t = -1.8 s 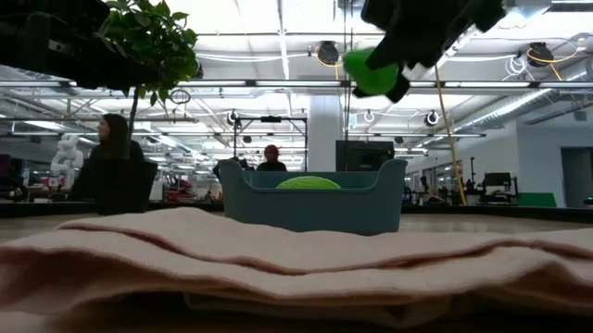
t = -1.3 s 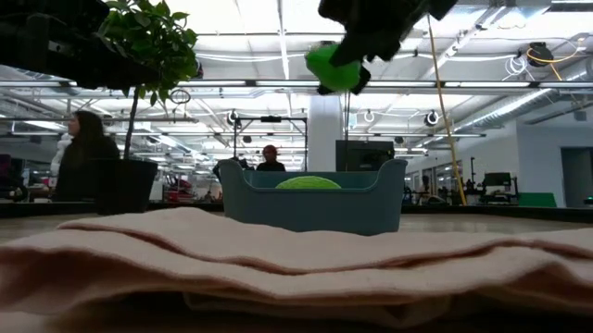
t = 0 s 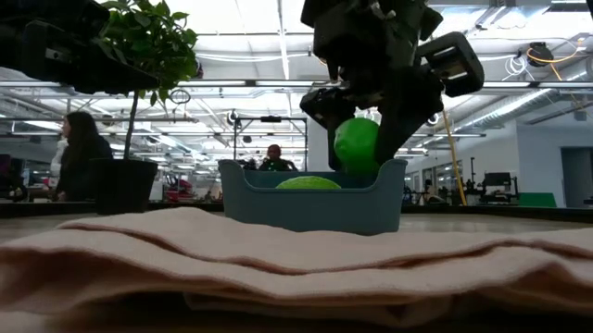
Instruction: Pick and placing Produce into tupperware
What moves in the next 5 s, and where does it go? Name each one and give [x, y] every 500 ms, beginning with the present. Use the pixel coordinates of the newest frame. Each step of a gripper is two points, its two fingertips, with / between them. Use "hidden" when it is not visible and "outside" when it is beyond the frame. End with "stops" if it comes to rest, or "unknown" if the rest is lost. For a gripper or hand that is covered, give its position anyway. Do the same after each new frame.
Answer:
green lime: [359, 146] [353, 140] [350, 136] [348, 134] [351, 132] [351, 154] [350, 184] [357, 186] stops
teal plastic bin: [312, 199] [312, 199] [312, 199] [312, 199] [312, 199] [322, 198] [336, 198] stops
light green bumpy vegetable: [309, 197] [309, 197] [309, 197] [309, 197] [309, 197] [301, 196] [291, 195] [290, 195] [285, 195] stops
robot's right gripper: [376, 164]/[337, 168] [365, 156]/[333, 165] [360, 148]/[327, 158] [360, 147]/[329, 157] [359, 153]/[326, 157] [364, 188]/[329, 185] [366, 209]/[332, 205] [374, 211]/[341, 209] [373, 211]/[342, 209] [376, 212]/[343, 210] [379, 213]/[344, 210]

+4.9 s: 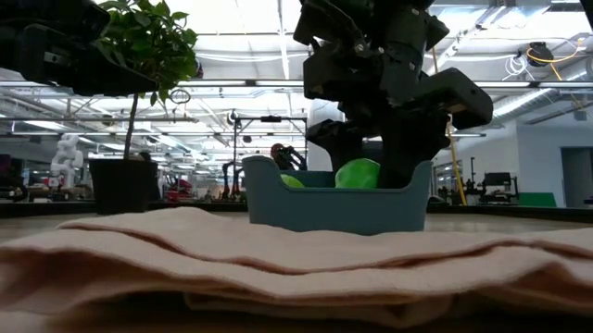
green lime: [359, 188] [353, 201] [348, 201] [343, 202] stops
light green bumpy vegetable: [284, 195] [286, 196] [289, 196] [292, 196] hidden hidden hidden hidden hidden [296, 197] [292, 196]
robot's left gripper: [158, 89]/[156, 88] [158, 89]/[156, 88] [158, 90]/[156, 89] [158, 90]/[156, 90] [155, 97]/[153, 96] [155, 97]/[153, 97] stops
robot's right gripper: [378, 213]/[344, 210] [375, 214]/[339, 209] [362, 185]/[331, 179] [343, 141]/[334, 140] [347, 173]/[347, 173] [341, 153]/[341, 153] [343, 164]/[343, 164] [348, 176]/[348, 176] [351, 176]/[351, 176] [358, 177]/[358, 177] [363, 177]/[363, 177]

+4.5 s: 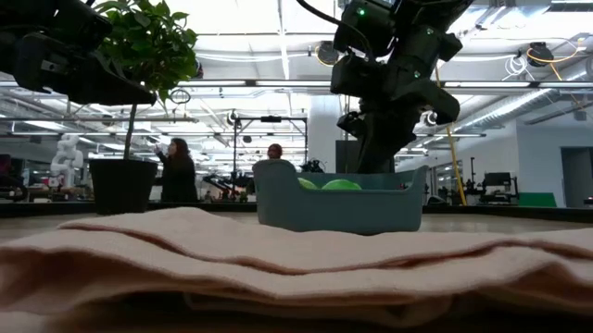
robot's right gripper: [358, 177]/[358, 177] [363, 177]/[363, 177] [365, 177]/[365, 177] [368, 176]/[368, 176] [362, 176]/[362, 176] [356, 149]/[356, 149] [338, 78]/[338, 78] [363, 2]/[363, 2] outside [438, 18]/[438, 18] [446, 23]/[446, 23]

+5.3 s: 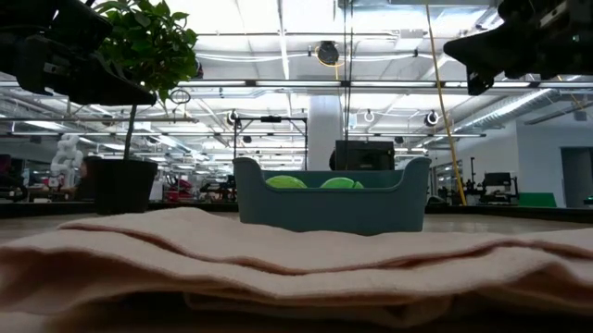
robot's left gripper: [155, 102]/[153, 102] [157, 103]/[155, 103] [158, 104]/[156, 104] [169, 76]/[168, 75] [214, 73]/[214, 72] [262, 72]/[262, 71] [284, 104]/[278, 96] [300, 133]/[290, 119] [305, 177]/[290, 170] [306, 187]/[292, 184] [306, 195]/[292, 193]
robot's right gripper: [446, 44]/[446, 44] [454, 33]/[454, 33] [458, 38]/[458, 38] [458, 44]/[458, 44] [458, 46]/[458, 46] [458, 48]/[458, 48] [457, 55]/[457, 55] [457, 56]/[457, 56] [456, 59]/[456, 59] stops

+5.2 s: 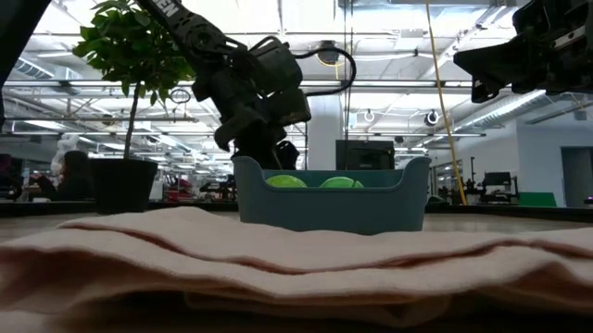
tan potato: hidden hidden hidden hidden [296, 171] [279, 104] [252, 55] [207, 8] [177, 7] [160, 26] [156, 30]
robot's left gripper: [305, 200]/[290, 197] [302, 222]/[286, 222] [303, 221]/[288, 222] [299, 222]/[291, 223] [300, 195]/[291, 196] [287, 121]/[277, 117] [264, 71]/[252, 64] [222, 19]/[208, 10] [195, 22]/[180, 11] [180, 34]/[162, 23] [175, 42]/[158, 30]

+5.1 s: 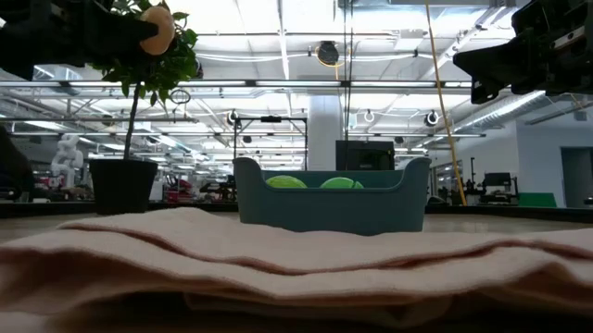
tan potato: [156, 31] [155, 28] [161, 25] [183, 15] [241, 25] [319, 51] [357, 80] [367, 101] [378, 123] [377, 130] [376, 131]
robot's left gripper: [175, 41]/[157, 29] [174, 39]/[155, 26] [181, 36]/[160, 20] [205, 26]/[182, 7] [260, 41]/[241, 22] [336, 69]/[324, 48] [373, 102]/[364, 84] [400, 126]/[412, 102] [386, 148]/[395, 129] [380, 155]/[391, 136] [377, 157]/[392, 140]

